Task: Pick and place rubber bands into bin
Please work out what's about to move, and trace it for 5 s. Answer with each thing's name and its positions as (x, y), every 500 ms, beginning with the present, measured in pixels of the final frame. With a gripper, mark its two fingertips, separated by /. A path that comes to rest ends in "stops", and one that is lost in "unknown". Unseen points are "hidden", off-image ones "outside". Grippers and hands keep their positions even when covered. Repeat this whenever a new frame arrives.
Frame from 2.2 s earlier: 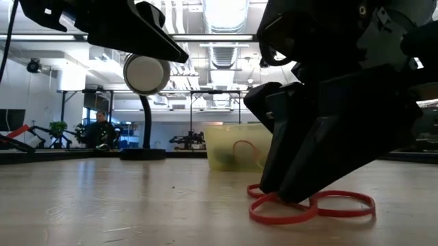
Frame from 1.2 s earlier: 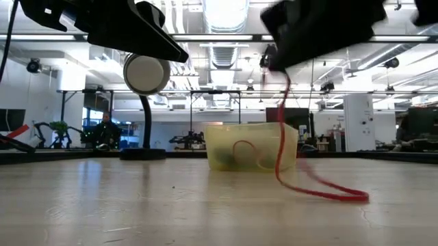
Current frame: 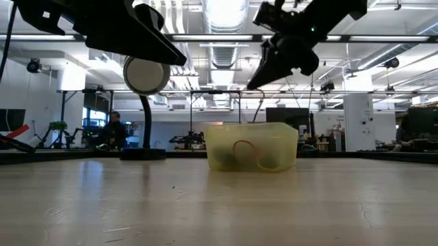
red rubber band: (255, 123) (249, 152) stops
robot's left gripper: (183, 61)/(177, 60) (194, 48)/(189, 48) (208, 20)/(211, 20) (203, 21)/(204, 18) (161, 23)/(160, 20) (132, 39)/(128, 36) (113, 42)/(105, 39) (103, 38)/(93, 35) (83, 26)/(67, 25) (110, 68)/(103, 66) (109, 67)/(103, 66)
robot's right gripper: (248, 88)/(248, 88) (252, 99)/(250, 99) (244, 67)/(242, 67) (278, 35)/(277, 37) (322, 26)/(320, 28) (332, 50)/(329, 52) (339, 52)/(336, 54) (343, 55)/(340, 57) (354, 47)/(349, 49) (343, 62)/(340, 64) (349, 62)/(345, 64)

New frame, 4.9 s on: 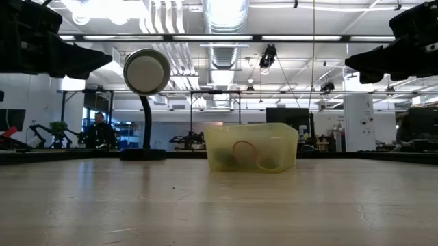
robot's right gripper: (349, 62)/(345, 64) (353, 67)/(348, 70) (354, 54)/(350, 56) stops

